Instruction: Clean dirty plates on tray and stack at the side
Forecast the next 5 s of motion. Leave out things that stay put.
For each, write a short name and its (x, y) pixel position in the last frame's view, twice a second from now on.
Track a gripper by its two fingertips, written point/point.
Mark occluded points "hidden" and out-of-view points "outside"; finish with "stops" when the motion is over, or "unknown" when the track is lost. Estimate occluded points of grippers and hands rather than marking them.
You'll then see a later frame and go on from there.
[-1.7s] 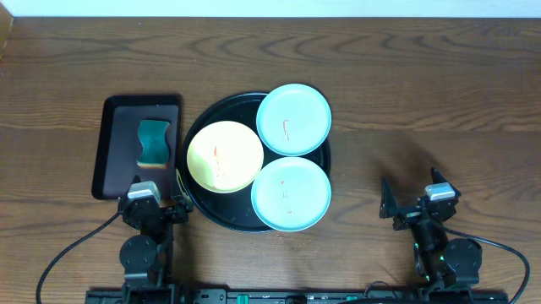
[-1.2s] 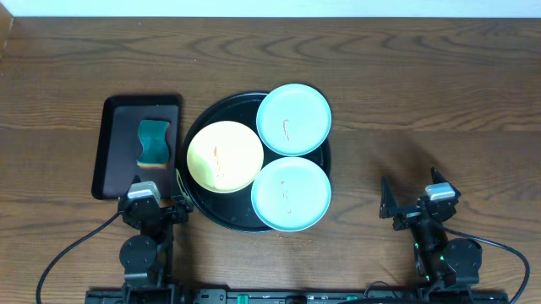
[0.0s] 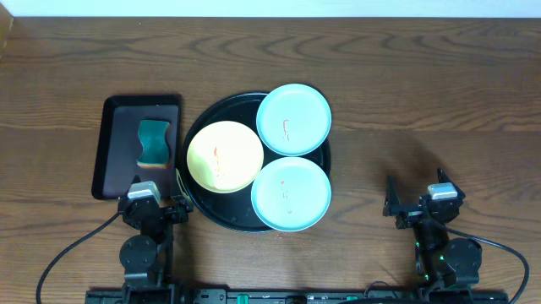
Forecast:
robot's left gripper: (140, 177)/(175, 171) (136, 178)/(180, 170) (136, 179)/(180, 169) (122, 160)/(170, 148) (119, 138)/(170, 126) (126, 130)/(173, 121) (115, 129)/(164, 119) (106, 131)/(155, 120) (105, 132)/(154, 120) (105, 133)/(154, 122) (118, 141)/(154, 135)
robot's right gripper: (389, 175)/(436, 169) (401, 170)/(449, 169) (409, 164)/(460, 164) (412, 127)/(466, 126) (391, 107)/(440, 102) (334, 111)/(353, 108) (274, 136)/(293, 134) (259, 152)/(271, 150) (259, 152)/(267, 150) (262, 150)/(262, 150) (262, 150)/(262, 150)

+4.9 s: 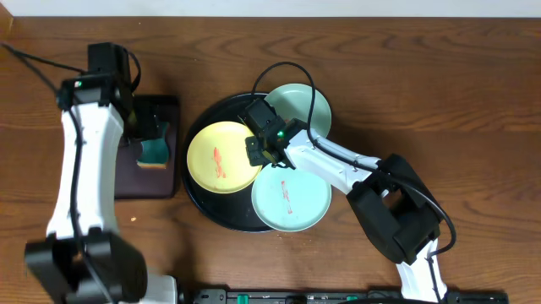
green sponge: (154, 143) (154, 143) (154, 143) (154, 144) (150, 144) (179, 152) (211, 159) (221, 154) (220, 165) (214, 163) (210, 170)
yellow plate: (225, 157) (225, 157) (225, 157) (225, 157) (225, 157) (224, 159) (224, 161) (224, 161) (223, 165) (223, 167) (223, 170)
mint green plate: (291, 194) (291, 194) (291, 194) (291, 194) (291, 194) (292, 194) (293, 193) (293, 193) (296, 189) (297, 188) (298, 185)
mint green plate: (293, 120) (293, 120) (293, 120) (293, 120) (293, 120) (293, 120) (293, 120) (293, 120) (289, 117) (287, 115) (283, 113)
robot's left gripper: (112, 140)/(149, 132) (128, 145)/(157, 139) (142, 146)/(161, 142) (148, 145)/(160, 142) (152, 146)/(154, 145) (167, 131)/(169, 130) (206, 166)/(208, 166) (224, 152)/(226, 151) (203, 169)/(205, 169) (222, 159)/(224, 158) (197, 178)/(199, 177)

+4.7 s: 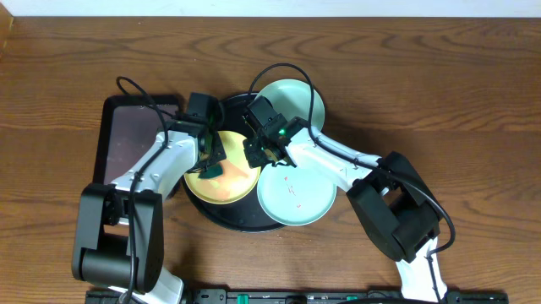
green sponge: (211, 159) (209, 178) (207, 146) (165, 125) (126, 136) stops
yellow plate: (222, 167) (223, 172) (222, 169) (221, 169) (222, 166) (226, 153) (233, 136) (240, 120) (246, 111) (251, 114) (328, 93)
robot's left gripper: (203, 159)/(205, 158) (208, 180)/(210, 179) (213, 148)/(215, 148) (154, 121)/(156, 120) (117, 135)/(119, 133) stops
robot's right gripper: (257, 154)/(257, 154) (256, 155)/(256, 155) (257, 156)/(257, 156) (256, 156)/(256, 156) (256, 156)/(256, 156) (257, 131)/(257, 131) (246, 109)/(246, 109) (252, 91)/(252, 91) (255, 123)/(255, 123) (280, 103)/(280, 103) (374, 86)/(374, 86)

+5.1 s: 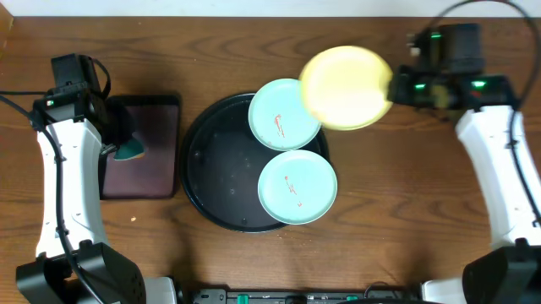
green sponge: (126, 136) (126, 136) (126, 136) (126, 136) (126, 136) (126, 136) (126, 136) (126, 136) (136, 136) (166, 140) (214, 161)
yellow plate: (347, 88) (395, 103) (382, 132) (376, 138) stops
mint green plate: (298, 187) (298, 187) (298, 187) (298, 187) (298, 187) (298, 187) (289, 186) (266, 183) (240, 181) (239, 183) (241, 176)
robot's left gripper: (119, 136)/(121, 135) (118, 136)/(121, 135) (119, 136)/(121, 135) (119, 136)/(121, 135) (119, 136)/(121, 135) (119, 136)/(121, 135) (119, 136)/(121, 135) (119, 136)/(121, 135) (120, 138)/(122, 137) (160, 134)/(162, 132) (219, 162)/(221, 161)
robot's right gripper: (396, 84)/(396, 84) (434, 110)/(434, 110) (419, 135)/(419, 135) (401, 141)/(416, 146) (345, 158)/(363, 158) (331, 178)/(344, 176) (334, 178)/(334, 178) (307, 175)/(307, 175) (271, 178)/(271, 178) (275, 171)/(275, 171) (277, 169)/(277, 169)

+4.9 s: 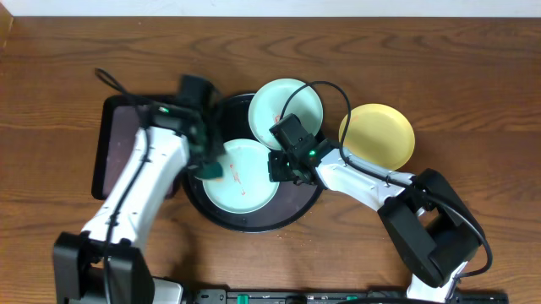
green sponge: (209, 158) (232, 176) (237, 177) (243, 179) (238, 174) (234, 174) (229, 179) (227, 163) (164, 153) (157, 158) (156, 160)
mint green plate: (241, 176) (241, 176) (241, 176) (241, 176) (240, 175) (239, 175) (238, 176) (238, 176) (238, 177) (243, 158) (241, 125)
robot's left gripper: (208, 158)/(210, 157) (229, 174)/(231, 174) (236, 176)/(238, 176) (244, 176)/(246, 175) (219, 179)/(221, 178) (253, 173)/(255, 173) (219, 180)/(221, 179) (221, 160)/(223, 159) (152, 148)/(154, 147) (144, 154)/(146, 153) (146, 156)/(148, 154)
robot's right gripper: (277, 169)/(277, 169) (277, 169)/(277, 169) (277, 169)/(277, 169) (277, 169)/(277, 169) (276, 169)/(276, 169) (277, 169)/(277, 169) (276, 169)/(276, 169) (275, 169)/(275, 169) (273, 165)/(273, 165) (274, 141)/(274, 141) (276, 113)/(276, 113)

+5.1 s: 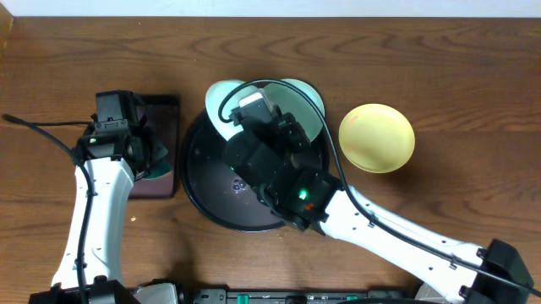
mint green plate: (240, 117) (249, 68) (258, 76) (245, 155) (325, 120) (375, 119) (383, 131) (376, 137) stops
robot's right gripper: (276, 107)/(276, 107) (285, 73)/(285, 73) (289, 82)/(289, 82) (275, 133)/(275, 133) (353, 105)/(353, 105) (429, 123)/(429, 123) (413, 136)/(422, 139) (370, 106)/(391, 108) (317, 104)/(333, 100) (317, 104)/(321, 103) (313, 105)/(315, 104)

